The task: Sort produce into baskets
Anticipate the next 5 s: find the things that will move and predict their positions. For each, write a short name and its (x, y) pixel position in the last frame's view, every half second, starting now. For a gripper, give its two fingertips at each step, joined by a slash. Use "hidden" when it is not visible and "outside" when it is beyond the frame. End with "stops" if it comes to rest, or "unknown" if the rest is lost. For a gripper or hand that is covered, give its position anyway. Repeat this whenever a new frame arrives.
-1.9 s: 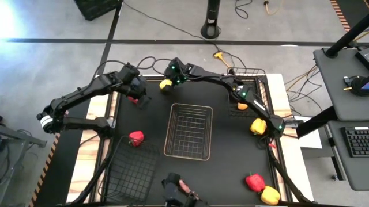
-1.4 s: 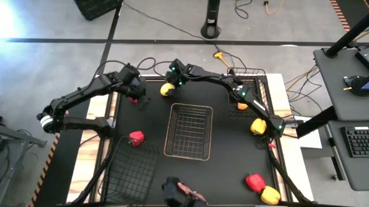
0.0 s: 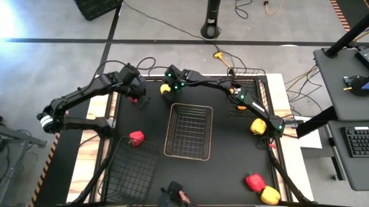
yellow lemon: (166, 89) (168, 87) (186, 79) (220, 89) (229, 90) (238, 91) (247, 93) stops
left gripper: (137, 104)/(147, 97) (137, 104)/(148, 97) (134, 100)/(150, 91) (140, 99)/(157, 86) (139, 99)/(156, 86) (139, 99)/(156, 86) (138, 99)/(155, 87) (137, 100)/(154, 88) (133, 102)/(146, 95) (132, 102)/(144, 100) (131, 101)/(145, 97)
right gripper: (162, 87)/(171, 92) (164, 84)/(174, 90) (182, 76)/(190, 82) (217, 86)/(225, 92) (225, 87)/(234, 93) (234, 89)/(244, 93) (242, 90)/(253, 94) (240, 83)/(255, 86) (225, 84)/(233, 94) (208, 106)/(214, 115) (221, 86)/(231, 93)

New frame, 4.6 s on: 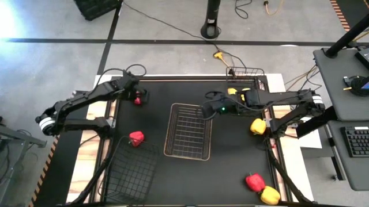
red bell pepper: (137, 98) (138, 98) (139, 97) (141, 96) (141, 96) (140, 95) (140, 94) (140, 94) hidden hidden (186, 119)
left gripper: (132, 102)/(144, 101) (132, 101)/(145, 96) (132, 102)/(145, 95) (134, 100)/(145, 93) (135, 98)/(146, 95) (134, 95)/(145, 100) (135, 93)/(145, 100) (135, 93)/(145, 100) (141, 90)/(149, 98) (160, 96)/(165, 102) (183, 124)/(188, 113)
right gripper: (205, 109)/(211, 118) (221, 83)/(231, 91) (226, 67)/(237, 73) (225, 63)/(237, 69) (224, 63)/(236, 70) (224, 64)/(236, 71) (224, 65)/(235, 73) (223, 66)/(235, 75) (225, 68)/(236, 77) (225, 73)/(235, 81) (224, 88)/(233, 95)

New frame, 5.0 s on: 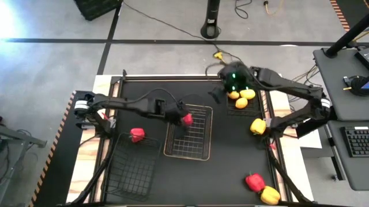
red bell pepper: (186, 119) (191, 125) (194, 128) (193, 130) (194, 131) hidden hidden (194, 128) stops
left gripper: (184, 125)/(190, 114) (189, 131)/(195, 119) (192, 134)/(198, 123) (192, 136)/(197, 124) (191, 137)/(198, 125) (188, 138)/(199, 125) (187, 142)/(200, 129) (187, 146)/(202, 134) (187, 146)/(201, 134) (180, 150)/(194, 139) (165, 154)/(178, 142)
right gripper: (224, 89)/(232, 96) (220, 110)/(226, 120) (223, 121)/(229, 132) (233, 145)/(242, 151) (243, 182)/(257, 173) (250, 187)/(263, 178) (252, 186)/(264, 179) (252, 186)/(264, 179) (246, 183)/(259, 176) (223, 167)/(235, 162) (206, 150)/(215, 152)

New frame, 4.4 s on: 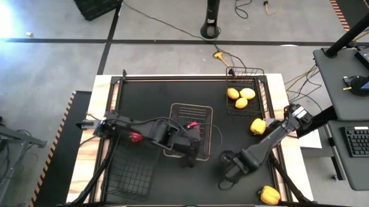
red bell pepper: (137, 135) (137, 135) (137, 135) hidden hidden hidden (137, 135) (137, 135) (136, 133) (134, 132) (140, 122)
left gripper: (183, 149)/(197, 138) (168, 154)/(181, 142) (154, 158)/(165, 145) (141, 152)/(153, 141) (139, 148)/(152, 137) (138, 139)/(151, 131) (136, 128)/(151, 123) (132, 127)/(146, 128) (130, 128)/(143, 131) (128, 127)/(141, 132) (135, 119)/(147, 123)
right gripper: (226, 170)/(239, 164) (209, 153)/(219, 154) (192, 136)/(199, 144) (186, 131)/(191, 141) (187, 130)/(192, 141) (188, 129)/(192, 141) (188, 129)/(192, 141) (189, 129)/(192, 141) (189, 129)/(192, 141) (189, 127)/(192, 142) (198, 125)/(202, 140)

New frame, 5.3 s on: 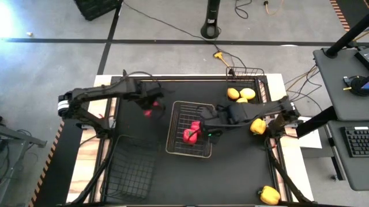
red bell pepper: (151, 109) (164, 114) (178, 120) (186, 123) stops
left gripper: (145, 108)/(158, 111) (160, 116)/(170, 114) (174, 124)/(182, 117) (182, 130)/(189, 118) (181, 132)/(189, 117) (181, 132)/(189, 117) (181, 132)/(189, 117) (180, 133)/(189, 118) (177, 138)/(184, 123) (178, 139)/(185, 124) (180, 139)/(187, 125)
right gripper: (211, 123)/(215, 137) (215, 124)/(219, 138) (220, 124)/(224, 138) (227, 124)/(232, 137) (239, 121)/(244, 135) (243, 121)/(248, 135) (245, 121)/(249, 135) (238, 122)/(244, 135) (242, 119)/(247, 133) (240, 120)/(246, 133) (238, 120)/(245, 132)

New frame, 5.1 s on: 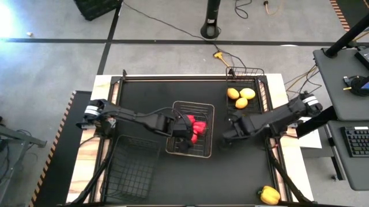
right gripper: (238, 119)/(244, 132) (238, 116)/(243, 130) (238, 115)/(242, 129) (236, 115)/(242, 129) (235, 116)/(241, 130) (231, 121)/(240, 133) (230, 128)/(242, 135) stops

